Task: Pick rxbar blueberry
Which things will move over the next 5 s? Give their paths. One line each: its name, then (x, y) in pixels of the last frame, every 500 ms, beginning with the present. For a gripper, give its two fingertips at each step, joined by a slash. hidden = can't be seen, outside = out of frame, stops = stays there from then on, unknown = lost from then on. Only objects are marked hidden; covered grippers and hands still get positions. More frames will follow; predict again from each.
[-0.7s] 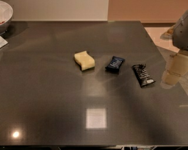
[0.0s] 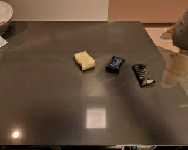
blue snack bar: (115, 64) (115, 64) (115, 64) (115, 64) (115, 64) (115, 64) (115, 64) (114, 64) (114, 64) (112, 65) (110, 64)
robot gripper: (166, 86)/(162, 37) (153, 80)/(152, 39) (135, 74)/(143, 41) (121, 72)/(136, 45) (113, 72)/(132, 50) (109, 73)/(129, 55) (106, 73)/(125, 58) (107, 71)/(122, 60) (109, 69)/(120, 61) (111, 65)/(116, 61) (113, 57)/(115, 57)

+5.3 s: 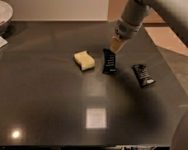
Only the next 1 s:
blue snack bar: (110, 61) (110, 53) (111, 46)
robot gripper: (113, 52)/(115, 52) (113, 44)/(115, 45) (115, 36)/(117, 36)

